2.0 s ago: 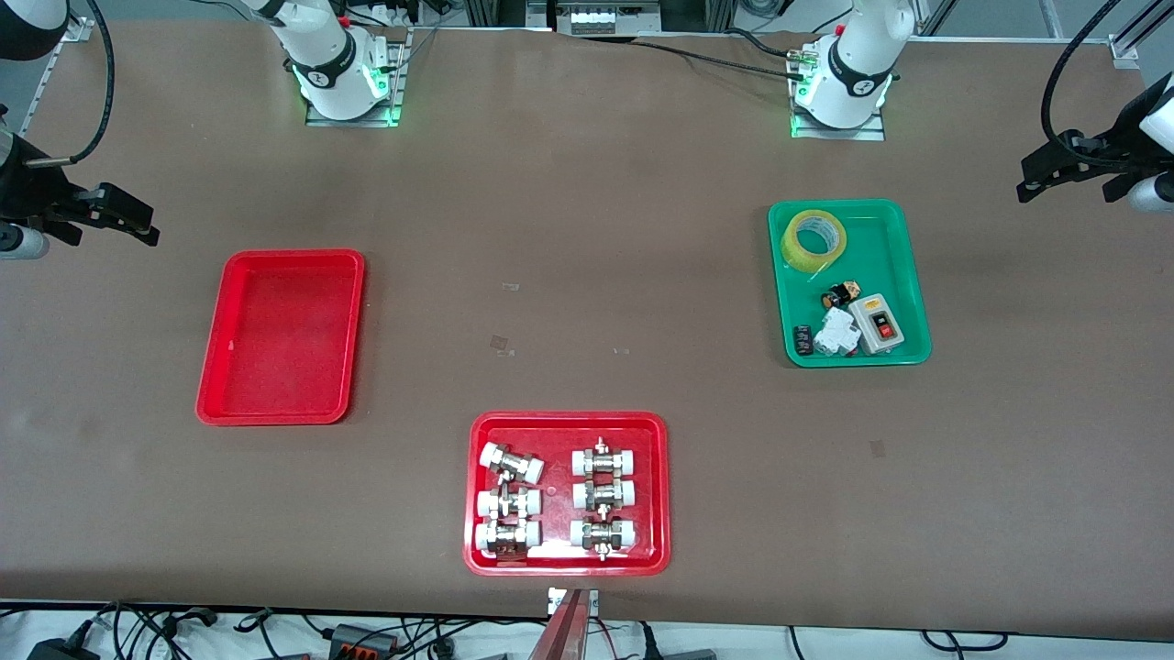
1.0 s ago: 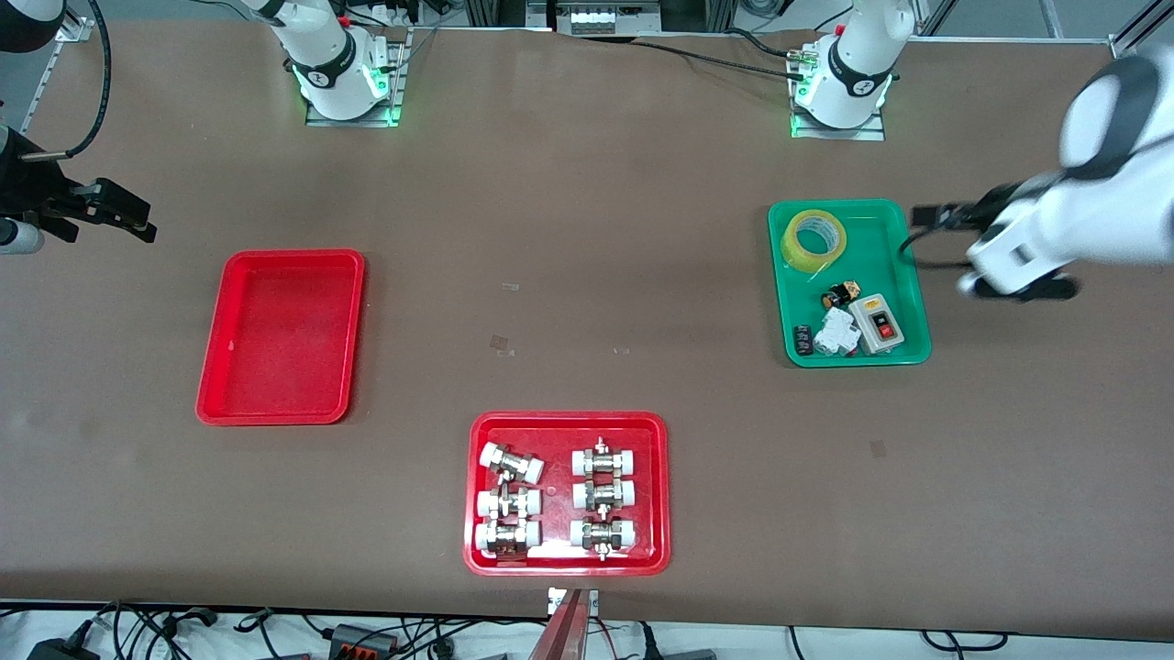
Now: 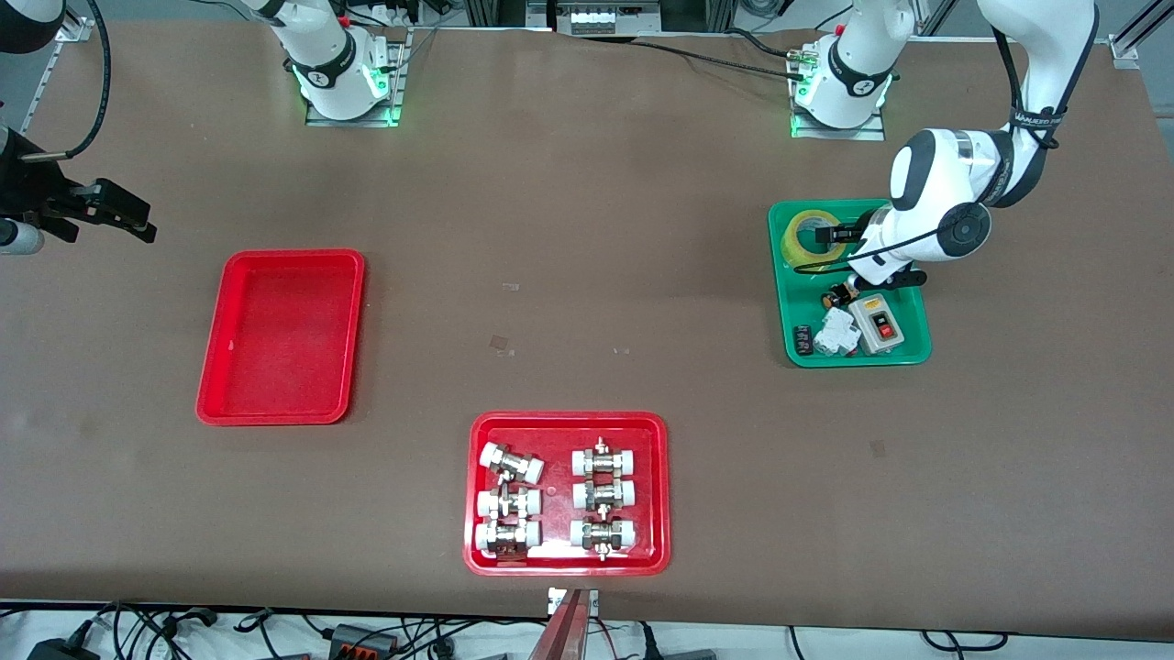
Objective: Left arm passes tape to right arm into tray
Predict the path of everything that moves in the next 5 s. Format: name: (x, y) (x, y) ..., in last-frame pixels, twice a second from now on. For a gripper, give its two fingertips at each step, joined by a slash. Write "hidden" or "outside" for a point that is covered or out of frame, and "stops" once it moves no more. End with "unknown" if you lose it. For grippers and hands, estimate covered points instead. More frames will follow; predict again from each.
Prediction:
yellow tape roll: (813, 240) (813, 240) (811, 237) (802, 249) (672, 204) (537, 170) (519, 193) (524, 196) stops
robot's left gripper: (821, 235)/(866, 231) (826, 229)/(849, 226) (831, 230)/(841, 229) (830, 245)/(840, 244) (691, 192)/(703, 192) (552, 165)/(564, 167) (546, 185)/(558, 186) (551, 190)/(564, 191) (556, 191)/(569, 192) stops
robot's right gripper: (77, 236)/(149, 236) (77, 236)/(149, 237) (78, 237)/(150, 238) (78, 238)/(149, 239) (129, 253)/(193, 250) (255, 250)/(308, 234) (375, 213)/(419, 180) (447, 222)/(489, 196) (470, 214)/(512, 189) (479, 207)/(519, 183) (479, 205)/(519, 182)

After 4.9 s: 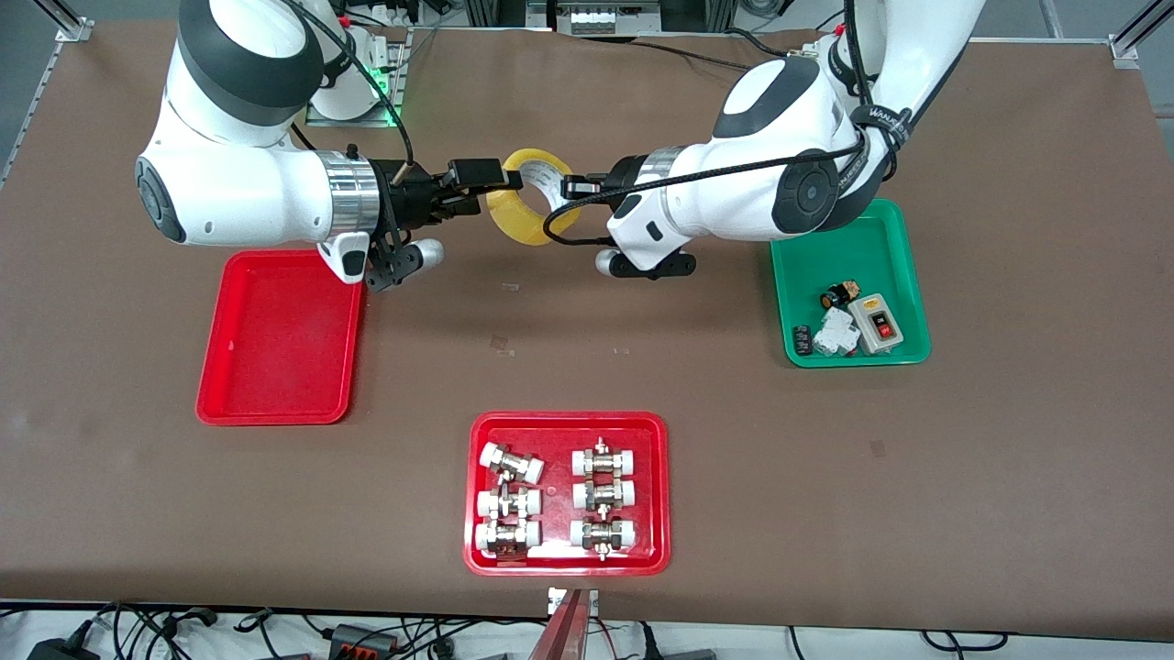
yellow tape roll: (532, 196) (532, 196) (532, 196) (532, 196) (526, 203) (451, 255) (342, 317) (284, 332) stops
robot's left gripper: (562, 189)/(574, 190) (563, 188)/(575, 189) (563, 188)/(575, 188) (561, 188)/(577, 189) (578, 199)/(631, 201) (725, 228)/(785, 227) (846, 222)/(912, 227) (925, 188)/(996, 194) (934, 199)/(1006, 204) (986, 200)/(1066, 201) (1001, 203)/(1080, 200)
robot's right gripper: (479, 205)/(519, 182) (485, 203)/(525, 179) (501, 199)/(528, 183) (505, 197)/(528, 183) (504, 198)/(526, 185) (430, 250)/(448, 241) (297, 319)/(306, 318) (266, 325)/(271, 323) (275, 327)/(278, 323) (267, 327)/(274, 322) (263, 330)/(278, 321)

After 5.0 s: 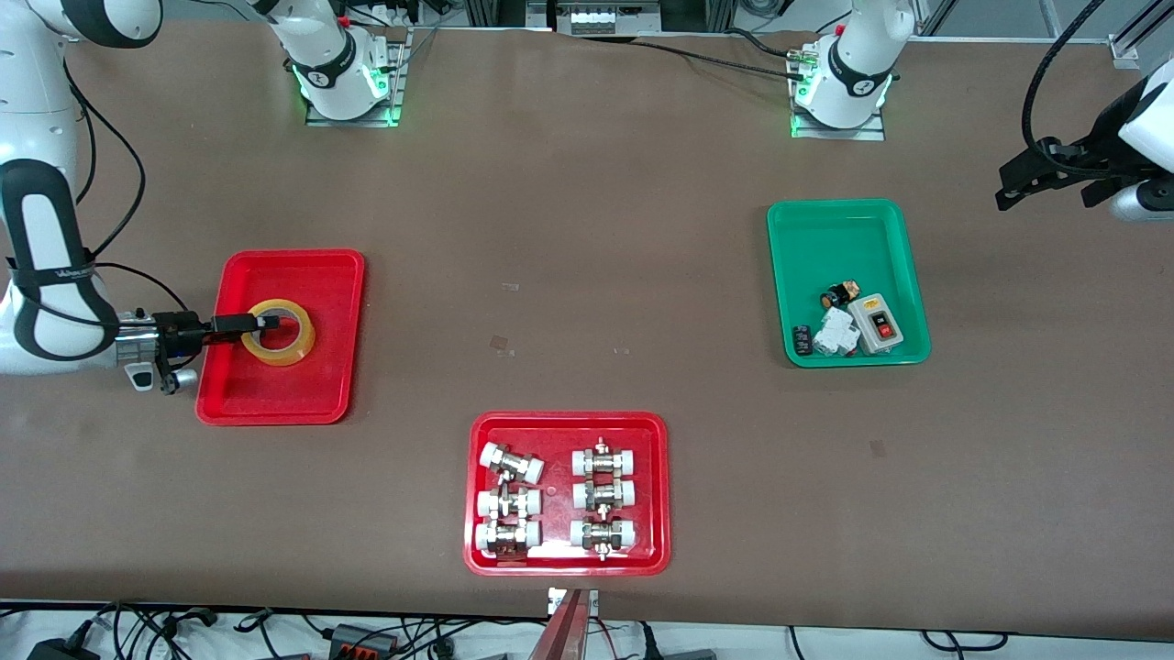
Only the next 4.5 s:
robot's right gripper: (263, 330)/(278, 321) (210, 335)/(245, 325) (119, 298)/(177, 300) (35, 283)/(106, 288) (36, 308)/(112, 312) (43, 278)/(117, 282) (69, 248)/(140, 252) stops

